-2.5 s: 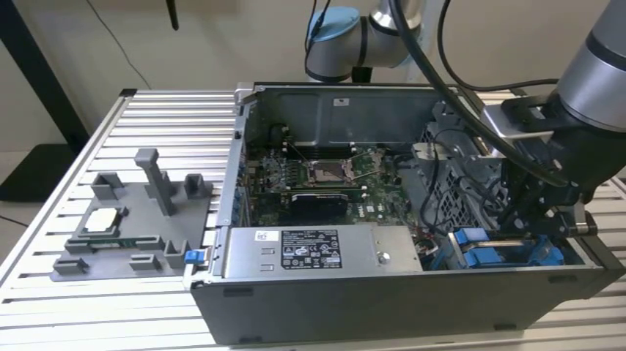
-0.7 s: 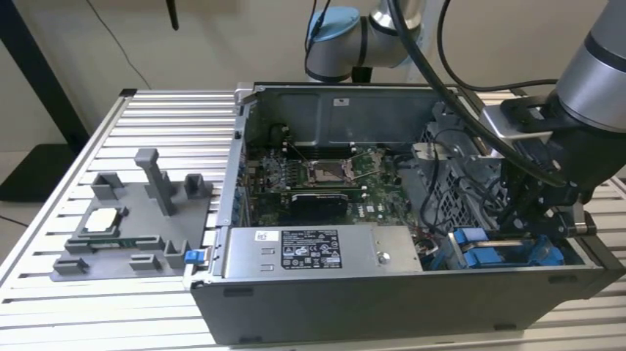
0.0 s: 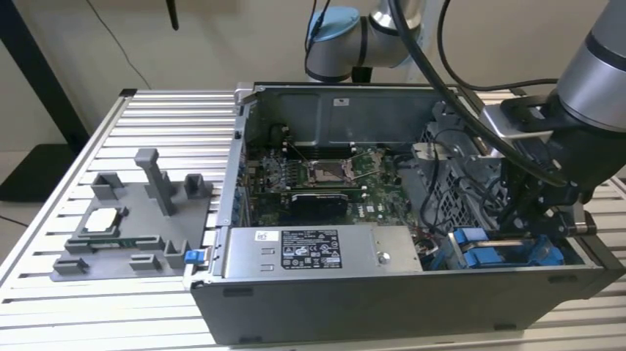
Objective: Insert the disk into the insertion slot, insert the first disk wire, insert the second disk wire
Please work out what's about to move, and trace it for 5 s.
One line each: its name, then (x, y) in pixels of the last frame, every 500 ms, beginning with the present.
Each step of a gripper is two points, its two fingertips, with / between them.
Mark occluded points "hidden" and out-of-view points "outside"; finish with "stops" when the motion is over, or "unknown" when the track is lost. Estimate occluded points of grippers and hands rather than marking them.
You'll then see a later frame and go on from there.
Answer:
gripper: (511, 222)/(511, 222) (511, 221)/(511, 221) (512, 221)/(512, 221) (512, 221)/(512, 221) (511, 223)/(511, 223) (510, 223)/(510, 223) (509, 225)/(509, 225) (497, 192)/(530, 252) (504, 181)/(540, 241) (509, 173)/(547, 234) (512, 168)/(551, 229)

